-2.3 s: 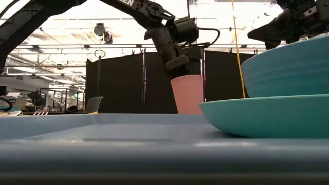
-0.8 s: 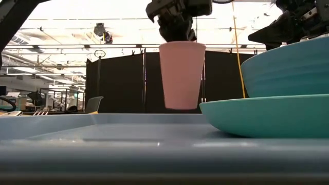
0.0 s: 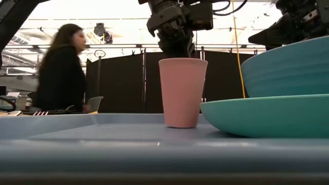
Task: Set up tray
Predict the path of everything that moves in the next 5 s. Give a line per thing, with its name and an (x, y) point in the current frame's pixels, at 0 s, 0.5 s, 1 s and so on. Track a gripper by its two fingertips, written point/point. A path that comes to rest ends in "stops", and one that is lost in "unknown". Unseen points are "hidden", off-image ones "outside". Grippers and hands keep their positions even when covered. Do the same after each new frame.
robot's left gripper: (191, 77)/(191, 77) (190, 85)/(190, 85) (193, 83)/(189, 81) (159, 17)/(154, 10) (122, 18)/(122, 18) (104, 62)/(104, 62) (93, 90)/(93, 90) (91, 91)/(91, 90) (101, 92)/(94, 93) (105, 111)/(93, 111) (106, 117)/(93, 117)
robot's right gripper: (252, 43)/(252, 43) (251, 42)/(251, 42) (251, 42)/(251, 42) (251, 42)/(251, 42) (251, 36)/(251, 36) (248, 37)/(248, 37) (248, 35)/(248, 35) (248, 35)/(248, 35) (248, 35)/(248, 35) (248, 38)/(248, 38) (248, 38)/(248, 38)

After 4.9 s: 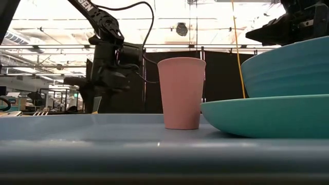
yellow cloth napkin: (64, 118) (64, 118) (64, 118) (76, 112) (99, 92) (117, 57) (123, 53) (104, 52) (86, 61) (82, 85) (91, 101)
robot's left gripper: (102, 117)/(89, 117) (106, 118)/(92, 118) (103, 129)/(92, 128) (102, 119)/(102, 119) (114, 67)/(113, 67) (121, 25)/(121, 25) (123, 8)/(123, 8) outside outside (100, 31)/(100, 30) (119, 65)/(119, 65)
robot's right gripper: (249, 38)/(249, 38) (249, 39)/(249, 39) (249, 40)/(249, 40) (249, 39)/(249, 39) (248, 36)/(248, 36) (248, 34)/(248, 34) stops

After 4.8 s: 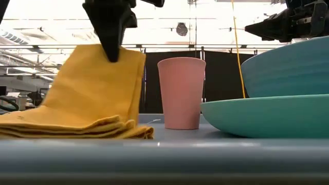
pink cup: (181, 92) (181, 92) (182, 92) (182, 92) (182, 92) (182, 92) (182, 92) (182, 92) (182, 92) (175, 92) (172, 91)
yellow cloth napkin: (85, 100) (100, 103) (91, 118) (87, 123) (87, 123) (87, 123) (87, 123) (88, 124) (88, 125) (82, 135) (70, 136)
blue-grey tray: (172, 139) (172, 139) (172, 139) (172, 139) (172, 139) (172, 139) (172, 139) (172, 139) (172, 139) (167, 146) (164, 149)
robot's left gripper: (111, 61)/(111, 61) (132, 67)/(132, 67) (110, 97)/(110, 97) (123, 88)/(118, 91) (148, 48)/(140, 42) (96, 67)/(74, 64) (90, 93)/(60, 100) (86, 138)/(52, 158) (64, 150)/(60, 152) outside (53, 55)/(27, 49)

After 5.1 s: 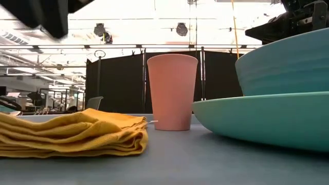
orange-handled fork: (23, 118) (23, 118) (23, 118) (23, 118) (23, 118) (23, 118) (23, 118) (23, 118) hidden hidden (64, 75)
robot's left gripper: (61, 34)/(37, 23) (75, 24)/(70, 21) (147, 37)/(147, 37) (73, 57)/(73, 57) (5, 93)/(7, 93) outside/(3, 100) outside outside outside (39, 71)/(40, 70) (108, 88)/(109, 88)
robot's right gripper: (248, 36)/(248, 36) (248, 36)/(248, 36) (248, 35)/(248, 35) (249, 44)/(249, 44) stops

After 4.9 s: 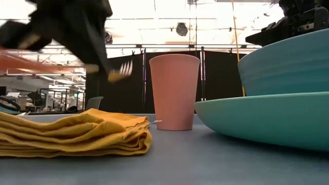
orange-handled fork: (59, 68) (81, 105) (81, 130) (76, 130) stops
orange-handled spoon: (11, 117) (11, 117) (11, 117) (11, 117) (11, 117) (11, 117) (11, 117) (11, 117) (15, 68) (59, 90) (62, 114)
robot's left gripper: (105, 72)/(106, 71) (125, 107)/(126, 106) (118, 129)/(124, 127) (107, 109)/(123, 102) outside outside outside outside (8, 77)/(8, 76) (102, 77)/(103, 76) (94, 105)/(95, 104)

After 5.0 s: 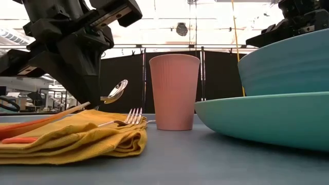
orange-handled spoon: (62, 114) (59, 126) (58, 128) stops
cream-handled knife: hidden hidden hidden hidden hidden hidden hidden hidden (47, 87) (38, 122) (36, 126)
robot's left gripper: (94, 105)/(95, 104) (86, 109)/(93, 106) (75, 69)/(80, 63) outside outside outside outside outside (75, 85)/(82, 81) (38, 124)/(47, 120) (34, 129)/(42, 125)
robot's right gripper: (249, 45)/(249, 45) (249, 46)/(249, 46) (249, 46)/(249, 46) (249, 46)/(249, 46) (249, 46)/(249, 46) (249, 46)/(249, 46) (249, 47)/(249, 47) (249, 47)/(249, 47) (250, 51)/(250, 51) stops

